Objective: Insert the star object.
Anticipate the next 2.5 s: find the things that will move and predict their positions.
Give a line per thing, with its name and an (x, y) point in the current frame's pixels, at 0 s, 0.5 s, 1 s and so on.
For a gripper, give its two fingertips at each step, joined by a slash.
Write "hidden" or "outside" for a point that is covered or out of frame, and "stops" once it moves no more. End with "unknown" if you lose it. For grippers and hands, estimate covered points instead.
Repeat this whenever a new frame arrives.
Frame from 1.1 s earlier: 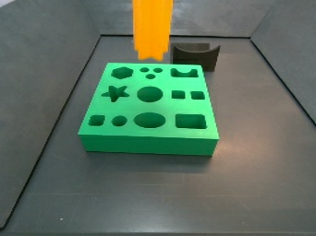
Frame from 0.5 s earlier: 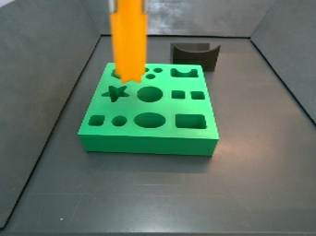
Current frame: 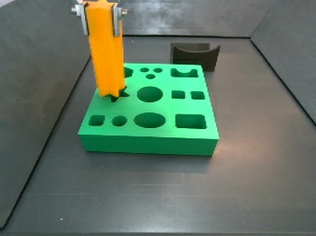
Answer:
orange star peg: (106, 49) (106, 54) (106, 54) (107, 57) (109, 63) (111, 68)
robot gripper: (86, 34)/(117, 35) (86, 38)/(113, 42) (87, 39)/(111, 45) (89, 40)/(111, 48) (92, 46)/(112, 54) (95, 52)/(114, 59)

